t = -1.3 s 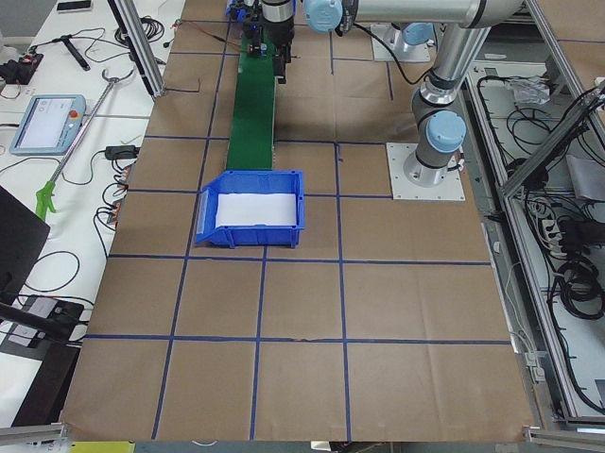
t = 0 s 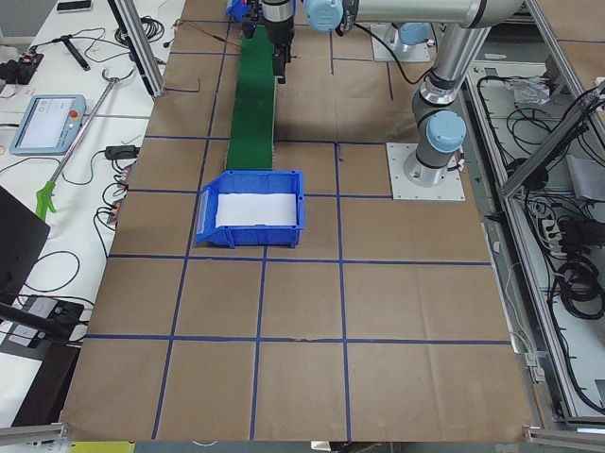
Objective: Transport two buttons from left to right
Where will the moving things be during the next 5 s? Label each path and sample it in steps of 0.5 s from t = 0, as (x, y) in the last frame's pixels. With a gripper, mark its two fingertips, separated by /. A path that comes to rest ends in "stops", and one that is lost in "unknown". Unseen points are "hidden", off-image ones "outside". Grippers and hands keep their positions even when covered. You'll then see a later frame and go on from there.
robot's right gripper: outside outside outside outside (253, 1)/outside (253, 3)/outside (253, 2)/outside outside outside outside outside

